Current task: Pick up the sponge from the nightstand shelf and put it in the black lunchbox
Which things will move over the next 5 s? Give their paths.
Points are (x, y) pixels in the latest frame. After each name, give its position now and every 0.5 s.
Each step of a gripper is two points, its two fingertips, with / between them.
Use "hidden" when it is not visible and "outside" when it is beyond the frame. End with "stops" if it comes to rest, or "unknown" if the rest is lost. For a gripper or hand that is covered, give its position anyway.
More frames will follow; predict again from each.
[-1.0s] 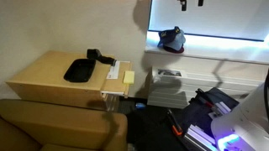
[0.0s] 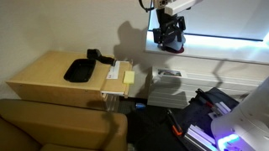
yellow sponge: (129, 77) (129, 77) (129, 77) (129, 77) (129, 77) (129, 77) (129, 77) (129, 77) (126, 73) (124, 68) (106, 57)
gripper: (178, 41)/(164, 49) (175, 50)/(160, 57) (161, 61)/(145, 64) (160, 66)/(144, 69) (145, 75)/(131, 75) (143, 74)/(130, 73) (139, 77)/(126, 74) (137, 80)/(126, 78) (132, 78)/(127, 77) (131, 72)/(129, 72) (108, 56)/(107, 56)

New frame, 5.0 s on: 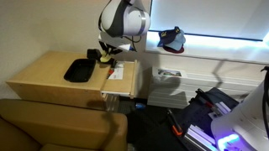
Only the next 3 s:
yellow sponge: (106, 57) (100, 62) (88, 67) (84, 68) (82, 68) stops
gripper: (108, 56)/(107, 56) (107, 58)/(105, 58) (89, 66)/(87, 66) (87, 68)/(86, 67) (85, 68)/(83, 67) (86, 70)/(80, 68) (97, 62)/(83, 59)

